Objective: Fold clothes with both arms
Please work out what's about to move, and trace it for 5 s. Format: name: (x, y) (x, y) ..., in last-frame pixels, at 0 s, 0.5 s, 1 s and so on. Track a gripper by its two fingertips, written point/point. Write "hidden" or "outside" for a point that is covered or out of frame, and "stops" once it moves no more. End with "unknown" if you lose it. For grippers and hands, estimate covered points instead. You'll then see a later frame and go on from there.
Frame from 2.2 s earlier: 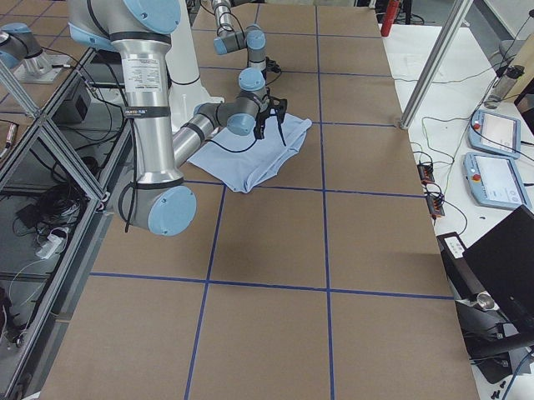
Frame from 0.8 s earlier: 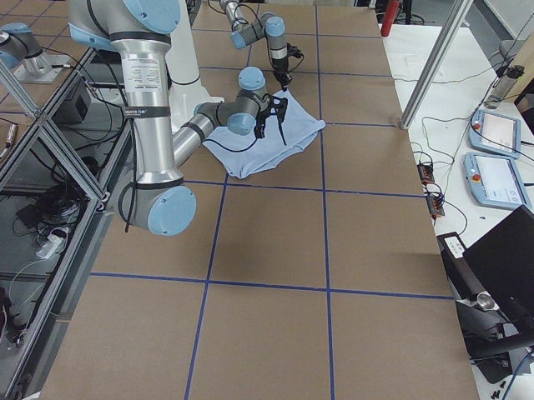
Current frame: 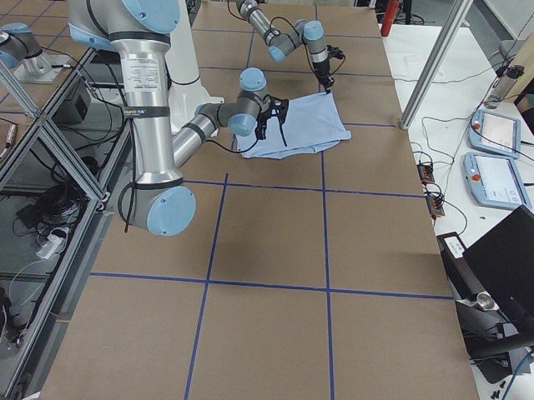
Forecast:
light blue shirt: (292, 127) (298, 126) (304, 125) stops
robot's left gripper: (327, 93)/(328, 93) (349, 96)/(349, 96) (353, 102)/(353, 102) (355, 94)/(360, 98) (341, 74)/(348, 81) (330, 64)/(336, 71) (327, 65)/(332, 71) (324, 65)/(329, 71) (322, 66)/(328, 72) stops
robot's right gripper: (269, 119)/(264, 138) (269, 120)/(264, 139) (270, 121)/(266, 140) (276, 123)/(271, 142) (283, 123)/(281, 141) (284, 113)/(287, 129) (279, 115)/(284, 130) (272, 120)/(279, 131) (266, 126)/(273, 134) (262, 131)/(267, 136) (260, 135)/(264, 139)

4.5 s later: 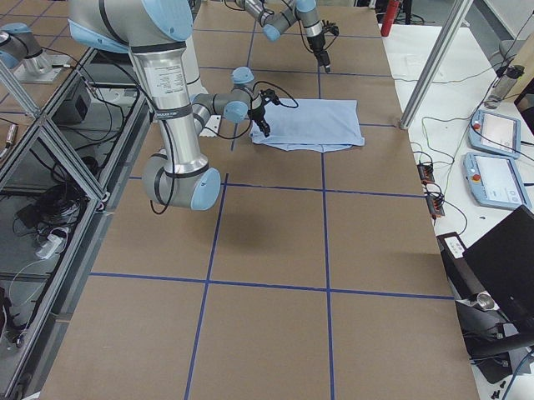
light blue shirt: (307, 124) (307, 124) (307, 124) (307, 124) (307, 124) (307, 124) (306, 125) (305, 126) (303, 129) (300, 133) (300, 133)
robot's right gripper: (262, 131)/(267, 136) (260, 135)/(264, 139) (258, 135)/(262, 139) (257, 134)/(260, 139) (258, 137)/(258, 137) (259, 135)/(259, 135) (261, 138)/(261, 138) (259, 146)/(259, 147) (253, 151)/(254, 155) (265, 134)/(271, 148) (282, 131)/(288, 143)

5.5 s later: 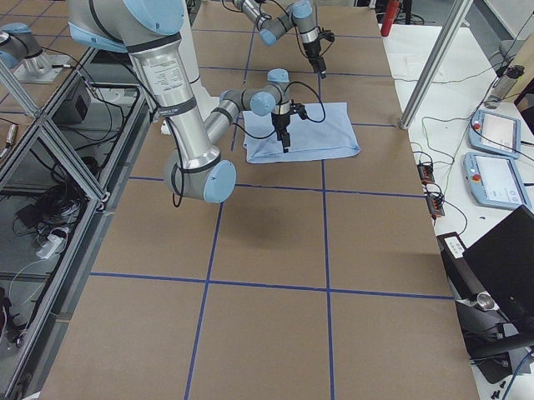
robot's right gripper: (279, 141)/(285, 152) (272, 146)/(278, 156) (269, 147)/(274, 158) (268, 150)/(273, 160) (269, 152)/(274, 162) (272, 154)/(277, 164) (277, 163)/(282, 173) (291, 149)/(298, 160) (309, 138)/(316, 149) (316, 146)/(324, 157) (317, 146)/(325, 157)

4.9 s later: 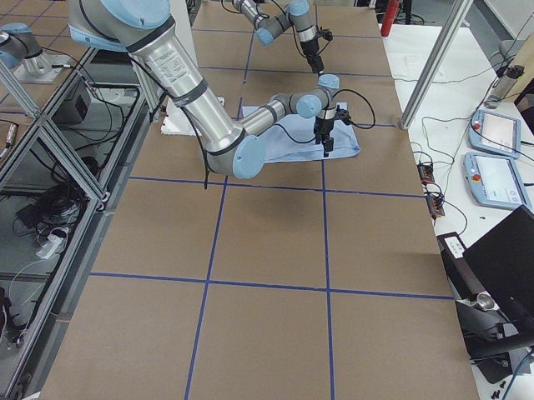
robot's left gripper: (316, 74)/(321, 79) (316, 74)/(321, 79) (316, 74)/(321, 79) (293, 80)/(302, 83) (257, 95)/(267, 100) (236, 104)/(245, 112) (237, 107)/(246, 115) (239, 110)/(246, 115) (243, 111)/(247, 114) (246, 111)/(247, 112) (246, 108)/(246, 109)
robot's right gripper: (317, 145)/(325, 157) (325, 154)/(334, 165) (333, 157)/(342, 169) (325, 137)/(333, 151) (310, 126)/(315, 143) (306, 125)/(309, 142) (305, 126)/(309, 143) (305, 127)/(309, 144) (305, 128)/(309, 145) (304, 130)/(308, 146) (301, 128)/(303, 144)

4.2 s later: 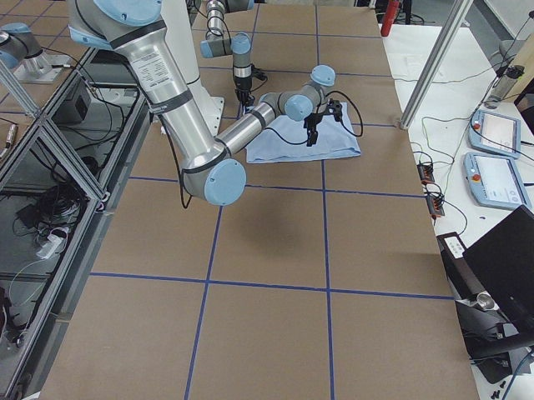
robot's right gripper: (305, 129)/(308, 145) (304, 129)/(307, 146) (295, 124)/(295, 140) (273, 124)/(267, 137) (258, 138)/(250, 150) (255, 146)/(247, 158) (254, 149)/(245, 161) (253, 148)/(245, 160) (251, 150)/(247, 156) (251, 149)/(251, 150) (254, 143)/(253, 143)

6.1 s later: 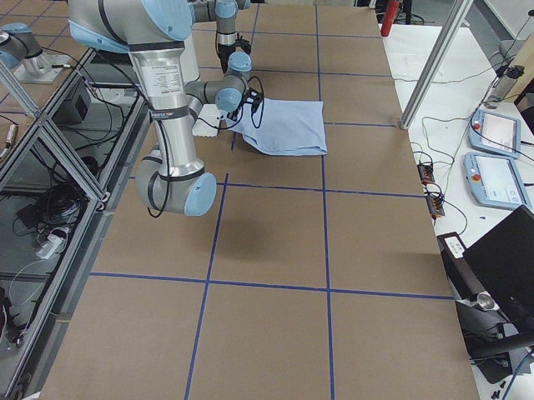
light blue shirt: (279, 124) (282, 126) (288, 127) (295, 127) (301, 128) stops
robot's left gripper: (228, 86)/(228, 86) (244, 82)/(244, 83) (268, 83)/(269, 83) (297, 87)/(297, 87) (325, 90)/(330, 92) (327, 80)/(335, 85) (321, 67)/(328, 73) stops
robot's right gripper: (234, 120)/(234, 120) (249, 124)/(248, 125) (278, 124)/(277, 125) (302, 126)/(301, 127) (329, 133)/(325, 139) (337, 118)/(330, 132) (313, 111)/(306, 123) (302, 114)/(297, 125) (306, 120)/(304, 131) (314, 126)/(312, 137) (330, 134)/(329, 146)

